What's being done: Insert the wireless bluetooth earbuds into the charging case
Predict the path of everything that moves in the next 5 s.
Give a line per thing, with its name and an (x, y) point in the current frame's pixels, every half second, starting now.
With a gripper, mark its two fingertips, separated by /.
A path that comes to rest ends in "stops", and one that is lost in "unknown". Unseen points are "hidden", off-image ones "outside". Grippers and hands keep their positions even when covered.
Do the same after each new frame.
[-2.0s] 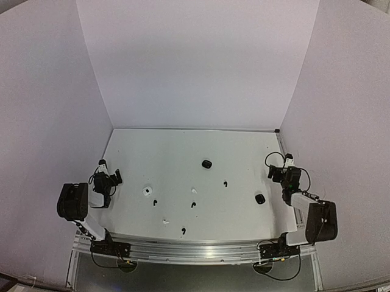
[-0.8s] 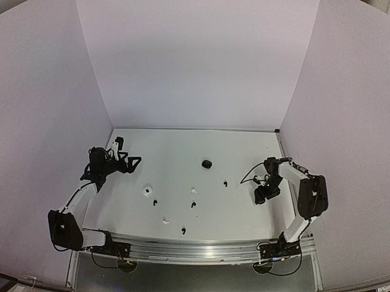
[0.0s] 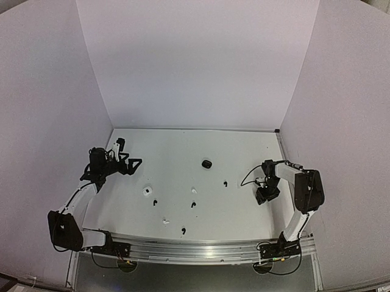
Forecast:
black charging case: (260, 200) (260, 198) (255, 192) hidden (161, 155) (160, 155) (158, 155) (156, 155) (166, 163) (168, 167) (167, 168)
left gripper: (142, 160)/(129, 155) (143, 161)/(130, 155) (145, 161)/(133, 155) (165, 158)/(157, 147) (165, 159)/(159, 150) (164, 159)/(160, 151) (162, 158)/(161, 151) (160, 155)/(160, 151) (167, 166)/(166, 160) (169, 170)/(167, 165) (168, 171)/(166, 166)
right gripper: (261, 203)/(257, 196) (261, 201)/(258, 195) (253, 193)/(250, 187) (198, 157)/(200, 151) (169, 157)/(172, 151) (160, 158)/(163, 151) (158, 158)/(161, 151) (158, 159)/(161, 148) (169, 167)/(182, 159) (169, 176)/(175, 165) (166, 173)/(170, 167)

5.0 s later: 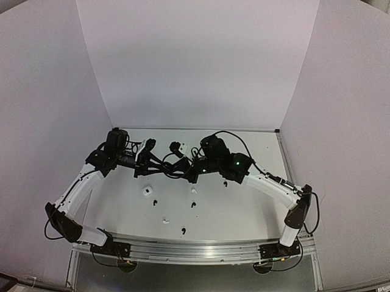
black charging case: (167, 168) (166, 169) (164, 170) (163, 170) (163, 169) (163, 170) (162, 172) (164, 174) stops
left gripper: (168, 171)/(166, 166) (166, 173)/(165, 168) (165, 174)/(164, 169) (165, 175)/(163, 169) (165, 175)/(163, 169) (164, 175)/(163, 170) (163, 177)/(162, 172) (165, 179)/(163, 174) (166, 181)/(164, 177) stops

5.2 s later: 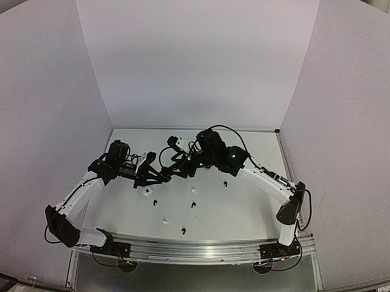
black charging case: (166, 175) (166, 174) (166, 171) (165, 170) (165, 170) (165, 170) (164, 166) (163, 163) stops
black earbud: (225, 184) (225, 184) (225, 184) (225, 184) (225, 184) (225, 184) hidden hidden (176, 149) (166, 154) (167, 157)
left gripper: (168, 181)/(166, 177) (168, 180)/(167, 177) (167, 178)/(167, 175) (166, 178)/(166, 174) (166, 178)/(166, 174) (166, 177)/(166, 174) (165, 174)/(165, 170) (164, 171)/(164, 167) stops
right gripper: (168, 172)/(171, 159) (179, 161)/(190, 151) (217, 170)/(226, 169) (222, 181)/(232, 180) (223, 184)/(230, 183) (223, 183)/(227, 183) (213, 169)/(217, 168) (202, 154)/(204, 153) (175, 150)/(176, 147) (165, 155)/(166, 152) (166, 158)/(168, 155)

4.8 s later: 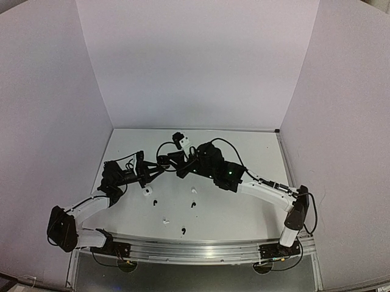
black charging case: (163, 162) (164, 162) (164, 162) (164, 161) (164, 160) (164, 158) (163, 157) stops
left gripper: (165, 170)/(165, 166) (165, 170)/(165, 166) (165, 169)/(165, 165) (165, 169)/(165, 165) (165, 168)/(165, 164) (165, 167)/(165, 162) (164, 165)/(164, 161) stops

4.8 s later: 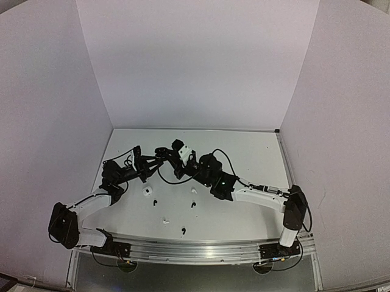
black charging case: (161, 155) (161, 155) (161, 155) (161, 155) (162, 155) (162, 155) (162, 155) (161, 155) (161, 153) (158, 153) (156, 161)
black earbud: (165, 153) (165, 153) (165, 153) (165, 154) (165, 154) (165, 154) (165, 155) (165, 155) (164, 153) (162, 153) (159, 161)
left gripper: (163, 162)/(163, 158) (163, 162)/(163, 158) (163, 162)/(163, 158) (163, 162)/(163, 158) (163, 163)/(163, 158) (164, 163)/(163, 159) (164, 163)/(163, 159) (163, 163)/(163, 159) (163, 161)/(162, 157) (161, 162)/(160, 157) (158, 169)/(157, 165)
right gripper: (165, 154)/(167, 151) (164, 155)/(166, 151) (163, 156)/(168, 148) (160, 160)/(171, 147) (160, 160)/(174, 145) (163, 156)/(177, 144) (167, 153)/(180, 142) (166, 153)/(178, 143) (172, 148)/(186, 140) (188, 175)/(203, 175) (189, 195)/(203, 196)

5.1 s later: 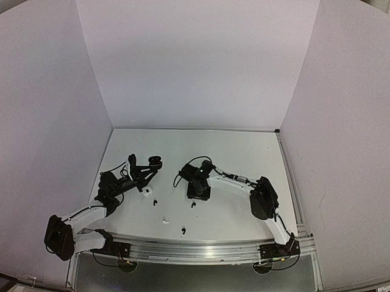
black earbud: (193, 204) (193, 204) (195, 205) (195, 205) (198, 207) (201, 207) (201, 207) (201, 207) (200, 207) hidden hidden
right gripper: (188, 198)/(202, 200) (190, 202)/(200, 203) (191, 203)/(200, 204) (192, 205)/(200, 206) (195, 207)/(203, 207) (197, 208)/(205, 207) (196, 208)/(205, 207) (196, 207)/(203, 207) (197, 207)/(201, 206) (191, 187)/(194, 186) (167, 160)/(169, 159)

